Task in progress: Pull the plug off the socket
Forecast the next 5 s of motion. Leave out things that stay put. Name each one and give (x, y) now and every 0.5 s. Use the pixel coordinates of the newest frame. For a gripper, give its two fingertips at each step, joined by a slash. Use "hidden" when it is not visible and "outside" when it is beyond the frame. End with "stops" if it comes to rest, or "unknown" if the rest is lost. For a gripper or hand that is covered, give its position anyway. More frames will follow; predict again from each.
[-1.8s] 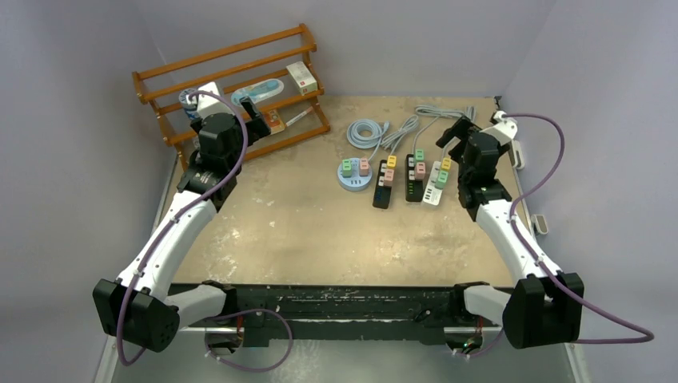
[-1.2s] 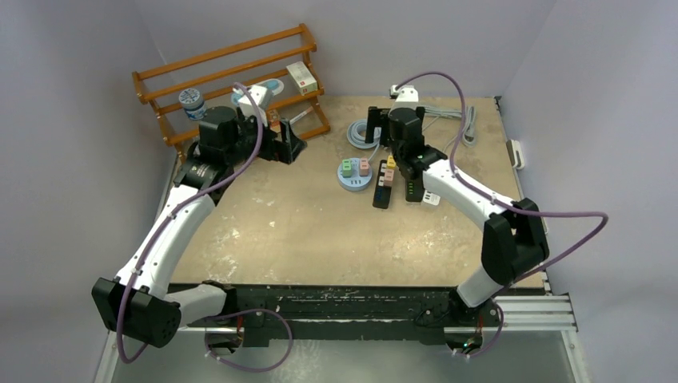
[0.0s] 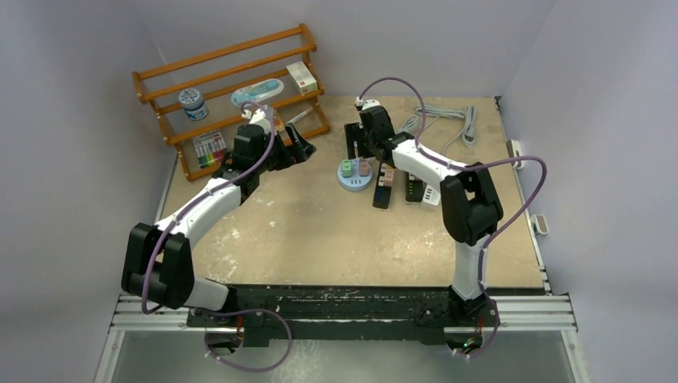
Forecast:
round blue power socket: (354, 176) (354, 176) (353, 175) (351, 172) (343, 169) (337, 167) (333, 166) (327, 167) (321, 168) stops
pink plug: (364, 167) (364, 167) (363, 167) hidden hidden hidden (357, 150) (354, 166) (349, 196) (351, 215) (355, 218)
green plug: (346, 168) (346, 168) (346, 168) (345, 165) (339, 160) (334, 157) (333, 157) (329, 159) (324, 159) stops
robot's left gripper: (291, 156)/(315, 148) (299, 171)/(322, 162) (311, 182)/(334, 173) (317, 176)/(339, 165) (327, 175)/(345, 167) (334, 176)/(347, 171) (336, 172)/(341, 168) (322, 178)/(328, 174) (316, 177)/(322, 173) stops
robot's right gripper: (351, 151)/(372, 147) (354, 162)/(373, 159) (360, 166)/(367, 165) (354, 163)/(360, 162) (350, 161)/(356, 160) (339, 159)/(345, 158) (343, 153)/(349, 152) (344, 149)/(348, 148) (342, 207)/(346, 205) (331, 195)/(349, 189) (322, 155)/(339, 149)

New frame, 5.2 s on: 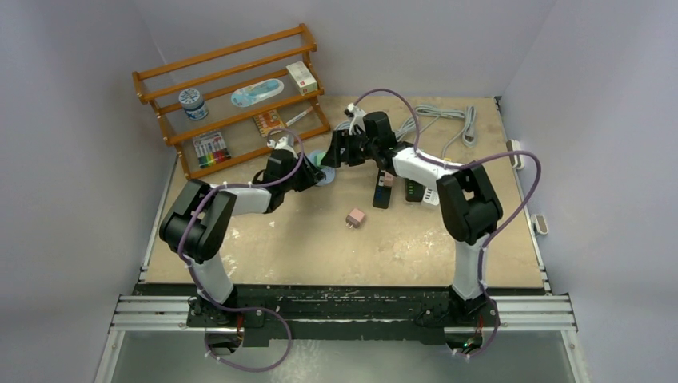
round blue power socket: (321, 168) (321, 168) (323, 167) (329, 161) (328, 150) stops
green plug: (320, 161) (322, 162) (326, 160) (340, 150) (359, 128) (366, 171) (330, 195) (303, 209) (290, 210) stops
robot's left gripper: (316, 177)/(323, 174) (318, 178)/(324, 175) (320, 177)/(327, 174) (333, 172)/(339, 169) (324, 165)/(330, 162) (318, 164)/(337, 159) (271, 154)/(297, 150) (278, 141)/(298, 155) (296, 144)/(304, 162) (296, 144)/(305, 163) (251, 145)/(282, 151)
robot's right gripper: (322, 162)/(338, 159) (317, 156)/(331, 155) (321, 157)/(325, 157) (336, 149)/(340, 150) (357, 113)/(361, 112) (361, 166)/(365, 165) (324, 190)/(328, 187) (294, 204)/(297, 200) (283, 205)/(286, 201) (316, 168)/(336, 157) (361, 164)/(389, 163)

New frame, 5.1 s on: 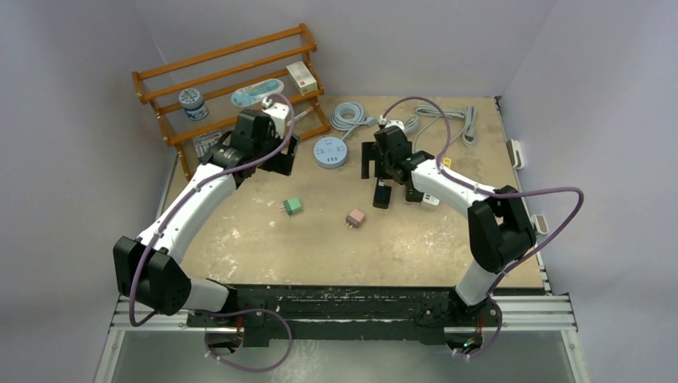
black power strip: (383, 184) (383, 184) (383, 181) (379, 172) (368, 156) (362, 156) (352, 149) (346, 149) (339, 149) stops
pink plug: (389, 177) hidden hidden hidden hidden hidden (388, 171) (385, 194) (383, 218) stops
yellow plug: hidden hidden hidden hidden (375, 130) (375, 139) (368, 133) (362, 135) (356, 136) stops
robot's left gripper: (263, 154)/(291, 163) (307, 167)/(325, 182) (326, 162)/(348, 167) (341, 159)/(362, 161) (356, 160)/(376, 160) (364, 170)/(370, 169) (350, 165)/(357, 164) (337, 165)/(345, 165) stops
robot's right gripper: (366, 171)/(394, 170) (376, 173)/(400, 174) (382, 179)/(394, 180) (381, 157)/(387, 158) (373, 148)/(379, 148) (370, 136)/(376, 136) (384, 176)/(389, 175) (376, 216)/(380, 216) (373, 207)/(388, 206) (363, 147)/(378, 147) (350, 137)/(363, 139)

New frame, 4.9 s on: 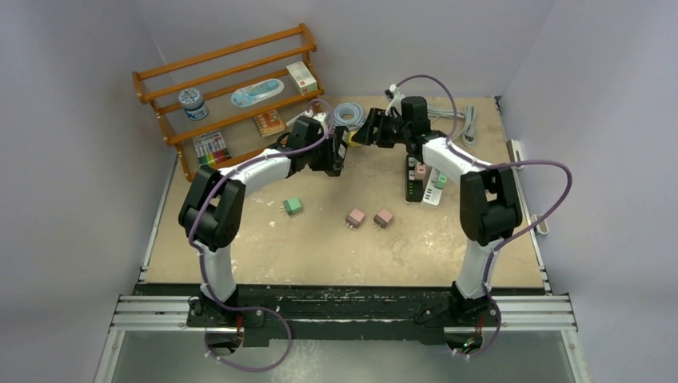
yellow plug: (354, 138) (354, 138) (359, 134) (369, 139) (385, 142) (381, 144) (377, 146) (356, 151) (329, 164) hidden (337, 187)
robot's left gripper: (334, 166)/(342, 165) (336, 166)/(344, 165) (341, 164)/(349, 164) (347, 167)/(355, 167) (332, 156)/(340, 155) (346, 142)/(353, 141) (338, 140)/(357, 142) (292, 97)/(321, 97) (255, 116)/(285, 113) stops
robot's right gripper: (353, 139)/(367, 140) (349, 139)/(353, 140) (356, 135)/(360, 136) (367, 140)/(372, 141) (380, 145)/(385, 146) (377, 150)/(382, 150) (373, 154)/(378, 154) (353, 154)/(357, 154) (326, 169)/(331, 167) (329, 181)/(335, 179) (335, 175)/(349, 171)

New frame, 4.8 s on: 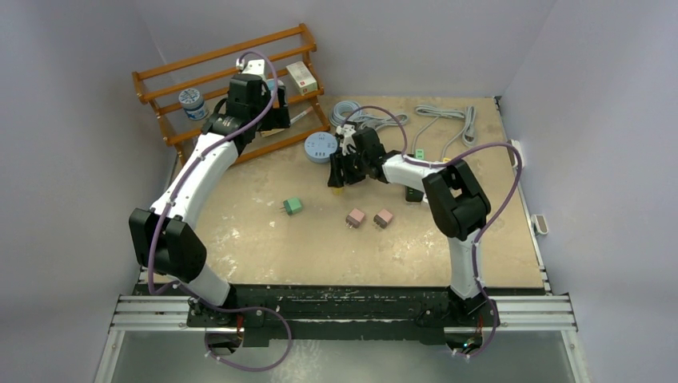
black power strip with green ports: (414, 178) (414, 178) (414, 178) (413, 174) (411, 164) (401, 136) (398, 131) stops
pink plug: hidden (420, 170) (420, 170) (420, 169) (419, 159) (412, 133) stops
robot's left gripper: (255, 119)/(286, 116) (255, 119)/(287, 116) (257, 119)/(289, 117) (260, 120)/(291, 119) (296, 134)/(325, 132) (358, 153)/(382, 153) (365, 151)/(388, 154) (370, 151)/(390, 154) stops
robot's right gripper: (330, 183)/(342, 179) (366, 132)/(383, 128) (415, 138)/(435, 139) (410, 155)/(426, 156) (415, 146)/(421, 146) (404, 109)/(410, 110) (402, 110)/(408, 111) stops

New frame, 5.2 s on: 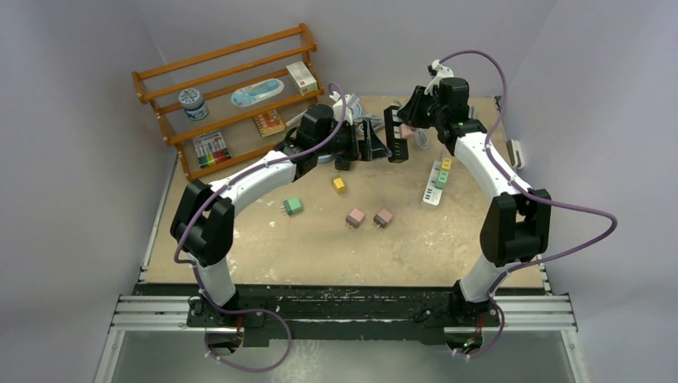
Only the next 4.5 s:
black power strip with green ports: (396, 134) (395, 135) (394, 135) (388, 136) (372, 139) (355, 126) (339, 120) (338, 118) (336, 121) (333, 125)
green plug: hidden hidden (399, 117) (394, 118) (380, 118) (375, 109) (373, 147) (325, 188) (300, 204) (304, 226)
pink plug: (407, 131) (406, 131) (405, 132) (400, 133) (385, 134) (367, 124) (349, 116) (350, 115) (347, 117) (343, 122)
robot's left gripper: (371, 153)/(391, 153) (372, 153)/(391, 153) (374, 154)/(393, 153) (376, 162)/(395, 159) (381, 158)/(396, 155) (368, 150)/(374, 148) (346, 141)/(353, 138) (346, 140)/(353, 138) (343, 140)/(350, 138) (339, 147)/(346, 145)
robot's right gripper: (399, 113)/(405, 114) (399, 115)/(405, 115) (398, 115)/(404, 115) (394, 114)/(399, 115) (376, 118)/(381, 118) (374, 110)/(380, 110) (368, 147)/(374, 144) (300, 194)/(304, 190) (286, 216)/(288, 211) (288, 222)/(295, 209)

